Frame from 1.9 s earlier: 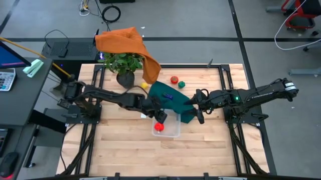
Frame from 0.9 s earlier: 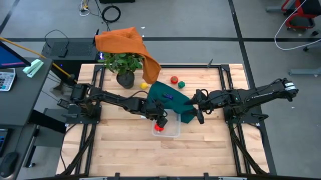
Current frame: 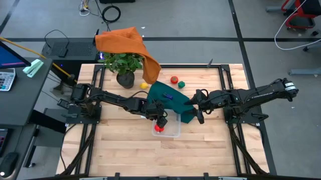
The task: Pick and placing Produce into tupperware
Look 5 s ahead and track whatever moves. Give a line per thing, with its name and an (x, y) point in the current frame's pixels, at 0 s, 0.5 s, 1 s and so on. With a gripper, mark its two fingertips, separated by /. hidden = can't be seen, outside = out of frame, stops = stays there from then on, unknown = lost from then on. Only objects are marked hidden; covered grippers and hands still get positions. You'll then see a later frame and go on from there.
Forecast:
robot's left gripper: (160, 115)/(165, 120) (160, 116)/(165, 121) (155, 114)/(161, 118) (139, 116)/(145, 120) (131, 107)/(137, 111) (137, 106)/(142, 110) (145, 106)/(150, 110) (153, 99)/(157, 103) (153, 95)/(158, 98) stops
robot's right gripper: (183, 111)/(184, 105) (184, 111)/(184, 105) (194, 105)/(194, 100) (195, 105)/(196, 99) (190, 95)/(193, 90) (189, 89)/(193, 85) (187, 85)/(191, 82) (186, 86)/(189, 82) (182, 84)/(185, 79) (178, 83)/(183, 78) (179, 86)/(184, 80)

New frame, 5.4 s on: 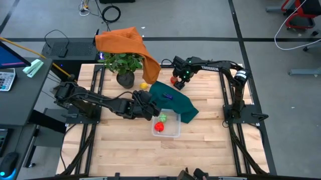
dark green toy pepper: hidden hidden hidden hidden hidden hidden hidden hidden (190, 102) (181, 118) (172, 127)
robot's left gripper: (153, 95)/(158, 98) (153, 95)/(158, 98) (153, 95)/(158, 98) (154, 95)/(158, 98) (154, 95)/(158, 98) (154, 95)/(158, 98) (154, 95)/(158, 98) (154, 95)/(158, 98) (154, 98)/(158, 100) (151, 109)/(154, 112) (148, 119)/(151, 122)
robot's right gripper: (178, 87)/(183, 81) (178, 87)/(183, 81) (177, 88)/(182, 82) (178, 88)/(182, 83) (179, 88)/(182, 84) (179, 88)/(182, 84) (180, 87)/(183, 83) (181, 89)/(184, 84) (187, 104)/(188, 98) (182, 122)/(182, 116) (173, 130)/(172, 124)

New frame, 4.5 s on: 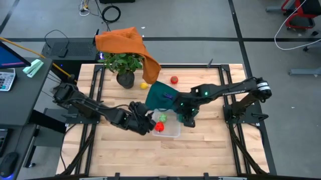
dark green toy pepper: (181, 118) (172, 127) hidden hidden hidden hidden hidden hidden (170, 122) stops
robot's left gripper: (151, 109)/(154, 112) (148, 119)/(151, 122) (148, 120)/(151, 123) (147, 119)/(150, 123) (148, 119)/(150, 123) (148, 119)/(150, 123) (148, 119)/(150, 123) (148, 119)/(150, 123) (148, 119)/(150, 122) (148, 117)/(151, 120) (149, 113)/(152, 115)
robot's right gripper: (182, 122)/(182, 116) (173, 130)/(172, 124) (170, 128)/(170, 121) (167, 128)/(168, 121) (167, 126)/(168, 120) (167, 127)/(168, 120) (167, 128)/(168, 120) (169, 124)/(171, 116) (174, 108)/(177, 100) (177, 92)/(182, 85) (175, 84)/(180, 77)

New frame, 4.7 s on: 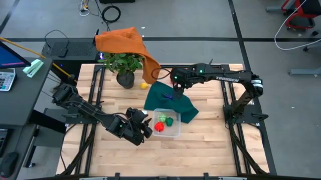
robot's left gripper: (148, 115)/(151, 118) (150, 111)/(153, 113) (152, 106)/(156, 108) (152, 102)/(156, 104) stops
robot's right gripper: (176, 89)/(181, 82) (174, 81)/(181, 74) (174, 81)/(181, 73) (172, 81)/(178, 73) (171, 80)/(177, 74) (170, 83)/(177, 77) (170, 82)/(176, 76) (169, 83)/(176, 77) stops

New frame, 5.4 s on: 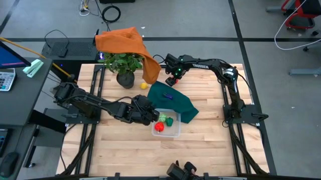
red toy tomato: (174, 80) (174, 80) (174, 80) (174, 79) (175, 76) (179, 77) (189, 84) (196, 96) (194, 109) (181, 119) (171, 126)
robot's left gripper: (153, 103)/(156, 105) (153, 103)/(156, 105) (153, 103)/(156, 105) (153, 103)/(156, 105) (153, 103)/(156, 105) (153, 103)/(156, 105) (153, 103)/(156, 105) (153, 104)/(156, 106) (158, 112)/(161, 116) (158, 132)/(159, 136) (150, 131)/(151, 135)
robot's right gripper: (171, 83)/(176, 79) (171, 83)/(175, 79) (171, 83)/(175, 79) (171, 82)/(175, 78) (172, 79)/(175, 74) (177, 81)/(181, 76) (185, 85)/(188, 79) (197, 99)/(200, 93) (195, 113)/(197, 106) (182, 126)/(183, 119) (170, 131)/(172, 124)

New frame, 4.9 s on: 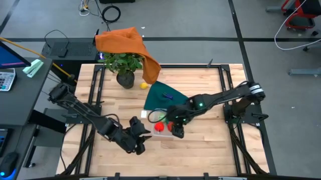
robot's left gripper: (151, 132)/(152, 136) (149, 130)/(150, 134) (149, 128)/(150, 132) (149, 128)/(151, 131) (149, 128)/(151, 131) (149, 128)/(151, 131) (149, 128)/(151, 131) (149, 128)/(151, 131) (149, 128)/(151, 131) (149, 124)/(151, 127) (152, 111)/(154, 113)
robot's right gripper: (172, 131)/(173, 124) (170, 130)/(172, 123) (170, 130)/(172, 123) (171, 132)/(173, 125) (170, 132)/(172, 126) (170, 132)/(172, 125) (170, 132)/(172, 125) (170, 132)/(173, 124) (171, 131)/(174, 123) (173, 122)/(176, 114) (172, 102)/(176, 95)

